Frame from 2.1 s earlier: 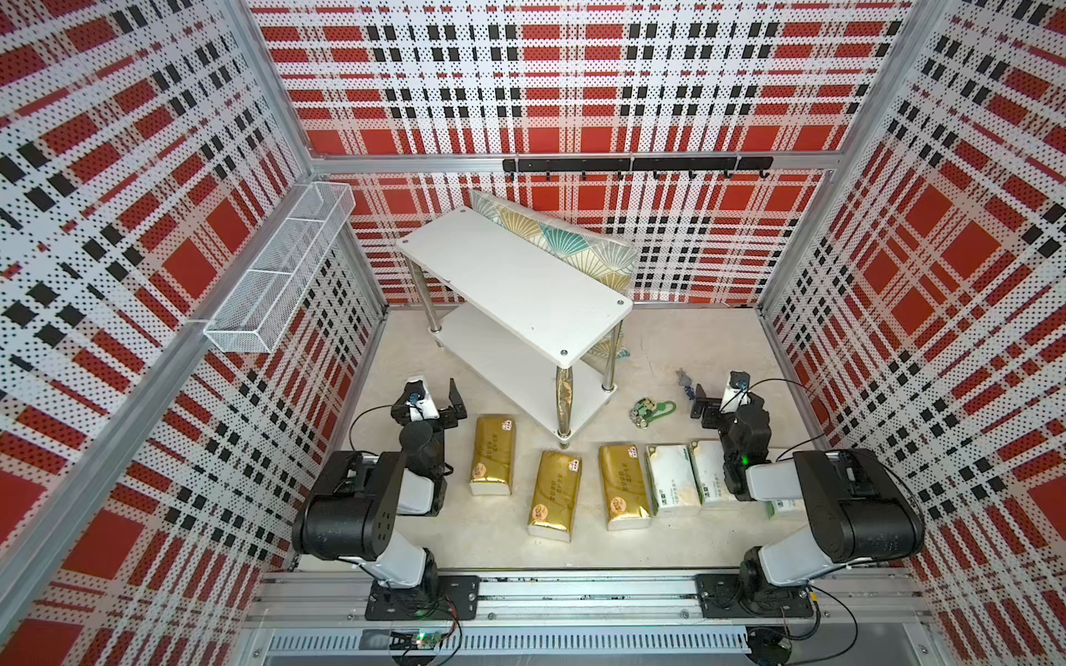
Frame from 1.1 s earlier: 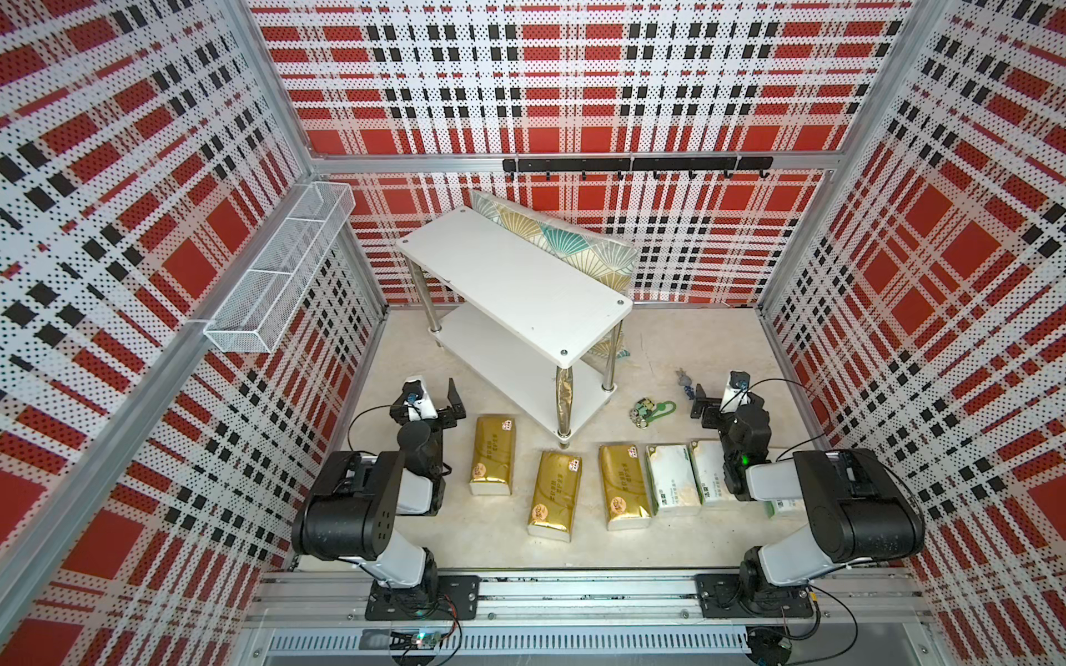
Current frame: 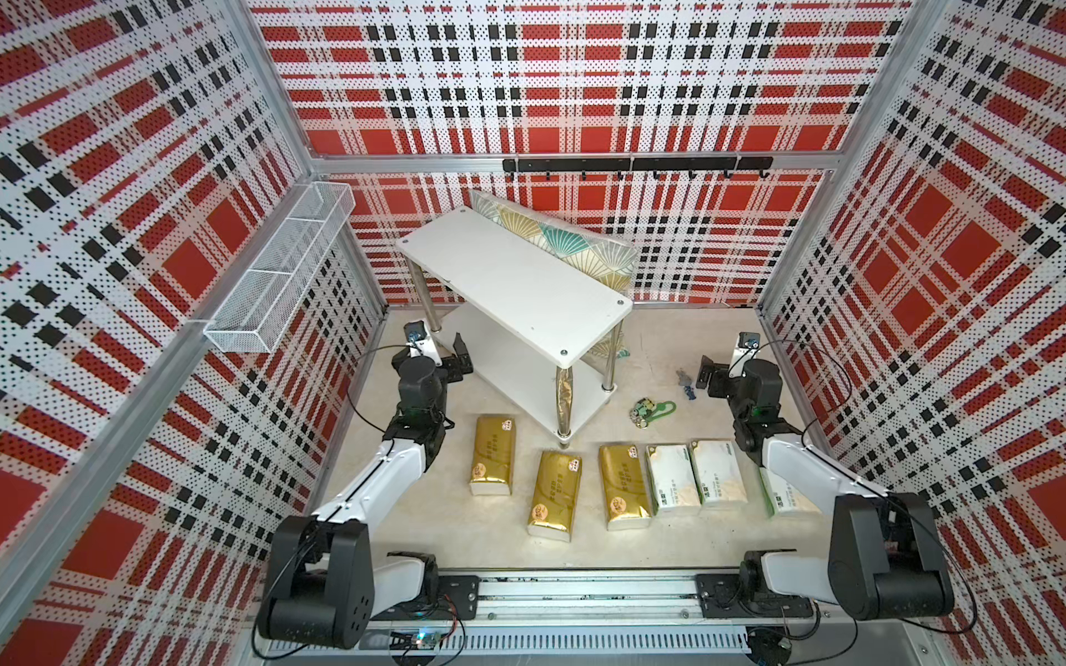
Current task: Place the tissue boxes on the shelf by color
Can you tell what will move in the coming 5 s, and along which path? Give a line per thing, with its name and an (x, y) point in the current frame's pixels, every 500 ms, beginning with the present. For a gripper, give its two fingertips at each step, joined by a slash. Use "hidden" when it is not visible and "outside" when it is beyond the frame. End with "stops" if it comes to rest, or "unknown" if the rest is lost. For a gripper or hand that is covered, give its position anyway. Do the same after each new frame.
robot's left gripper: (413, 346)/(457, 337) (434, 376)/(476, 365) (465, 403)/(507, 394) (474, 437)/(518, 431) (470, 461)/(516, 455) (468, 476)/(513, 471) stops
robot's right gripper: (705, 358)/(748, 363) (706, 375)/(749, 382) (706, 385)/(748, 393) (705, 384)/(747, 393) (702, 385)/(744, 393) stops

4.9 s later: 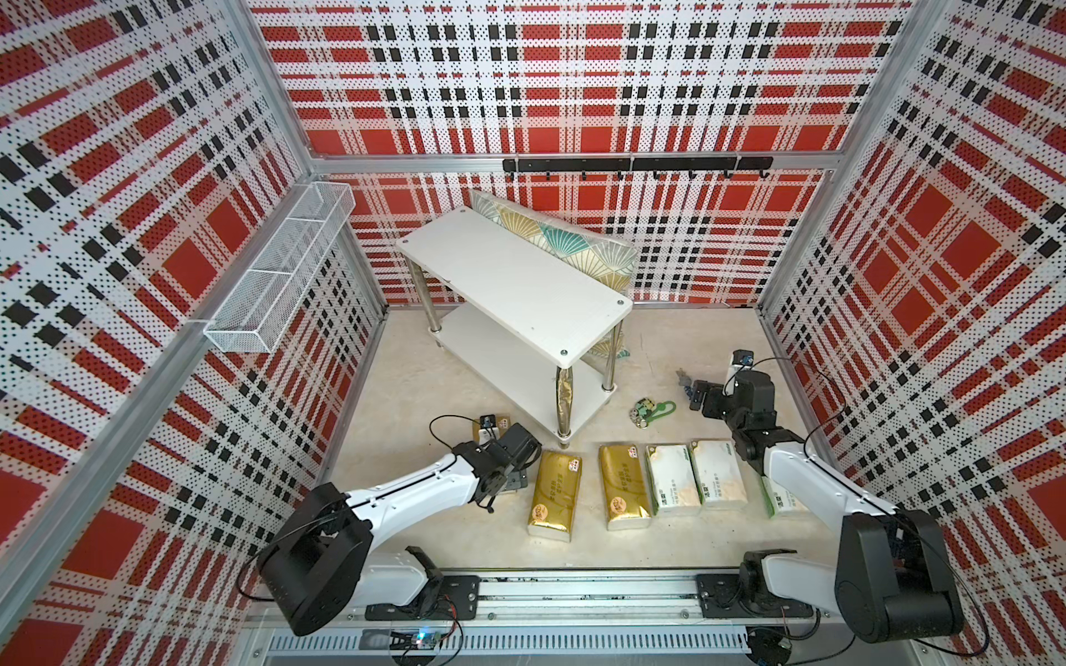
gold tissue pack: (493, 455) (488, 451) (481, 440) (463, 403) (466, 381) (483, 371) (483, 365) (483, 358) (482, 351) (482, 344) (481, 336)
robot's left gripper: (476, 477)/(514, 471) (474, 474)/(510, 466) (467, 463)/(502, 454) (450, 428)/(486, 419) (449, 405)/(484, 402) (459, 388)/(493, 394) (462, 370)/(494, 382) (452, 366)/(482, 380) (449, 352)/(476, 365) (454, 349)/(479, 363) (455, 338)/(478, 353)

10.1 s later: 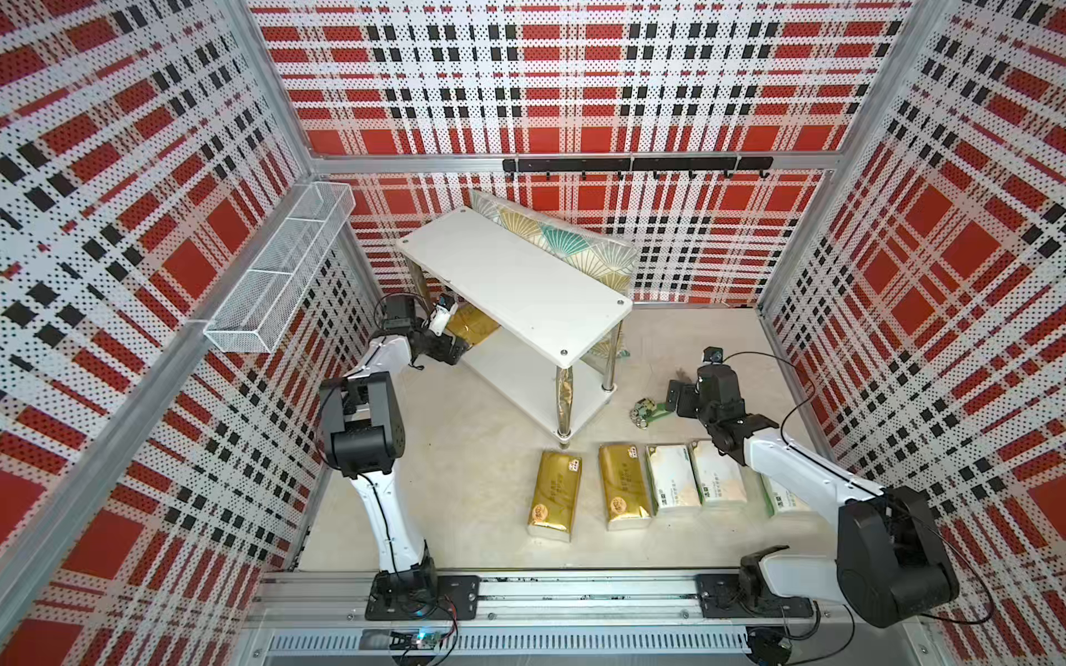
robot's left gripper: (438, 332)/(467, 346) (434, 330)/(465, 345) (428, 336)/(462, 347) (416, 361)/(456, 363) (450, 389)/(491, 381) (483, 437)/(525, 429) (519, 468)/(561, 472) (530, 496)/(574, 509) (531, 508)/(574, 523) (531, 512)/(576, 525) (527, 516)/(572, 528)

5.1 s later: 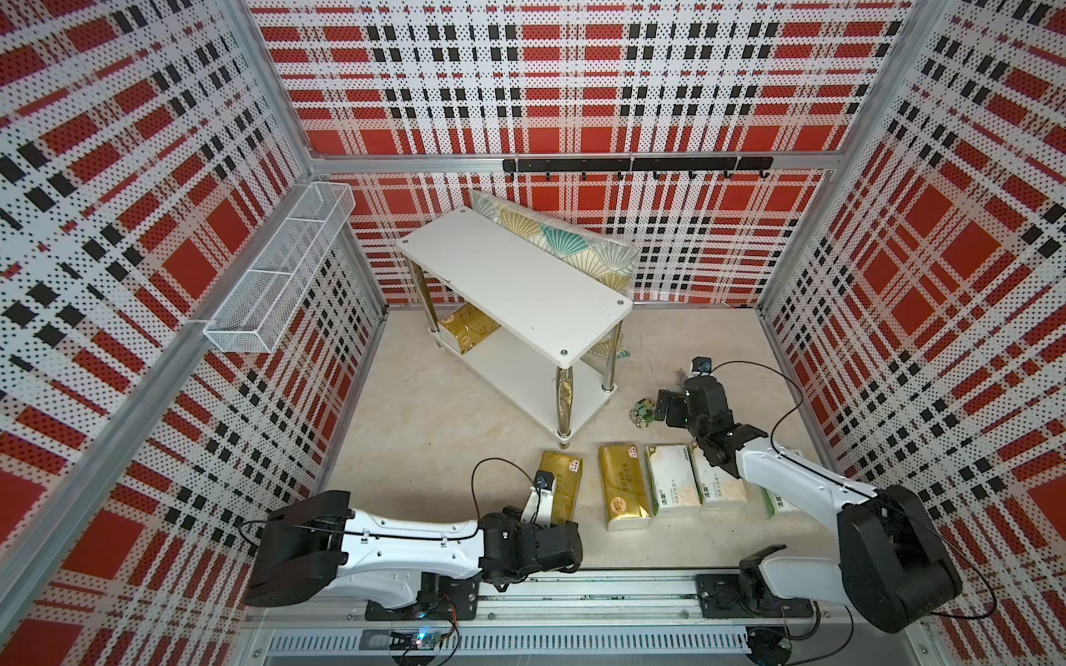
gold tissue pack: (555, 495) (555, 495) (555, 495) (555, 495) (558, 496) (550, 496) (524, 473) (508, 443) (504, 407) (500, 379) (505, 368)
robot's left gripper: (526, 516)/(570, 527) (527, 515)/(571, 525) (527, 513)/(570, 524) (531, 515)/(569, 525) (535, 516)/(569, 526) (528, 520)/(562, 528) (507, 509)/(543, 511) (485, 464)/(521, 462) (491, 429)/(525, 430) (477, 393)/(510, 401) (480, 384)/(508, 396)

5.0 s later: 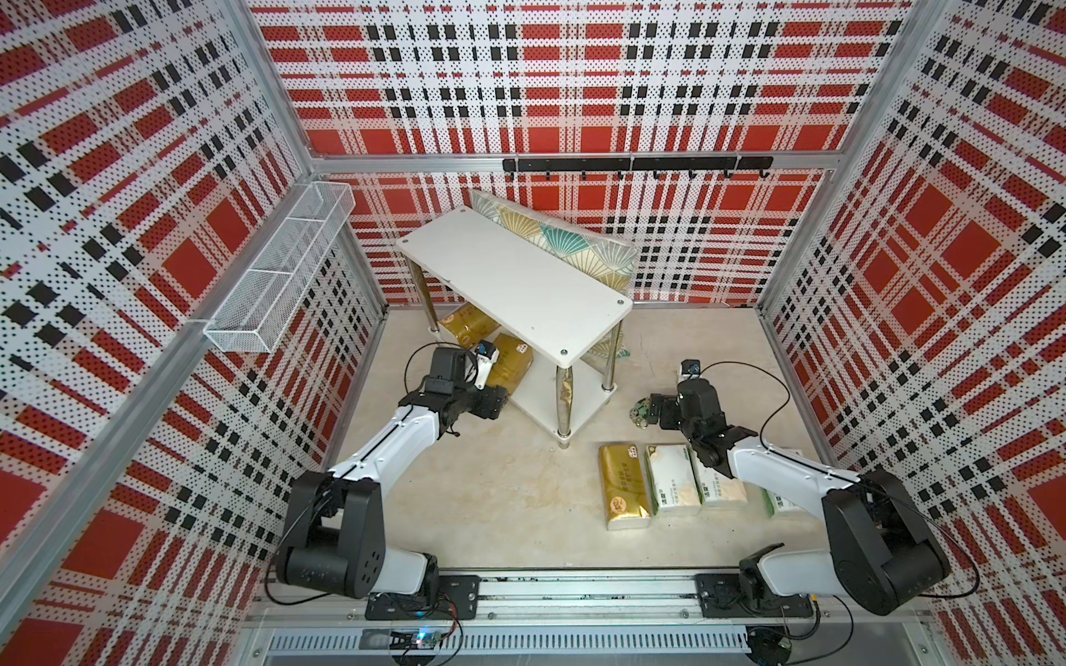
robot's left gripper: (480, 384)/(508, 396) (482, 369)/(507, 382) (486, 359)/(508, 373) stops

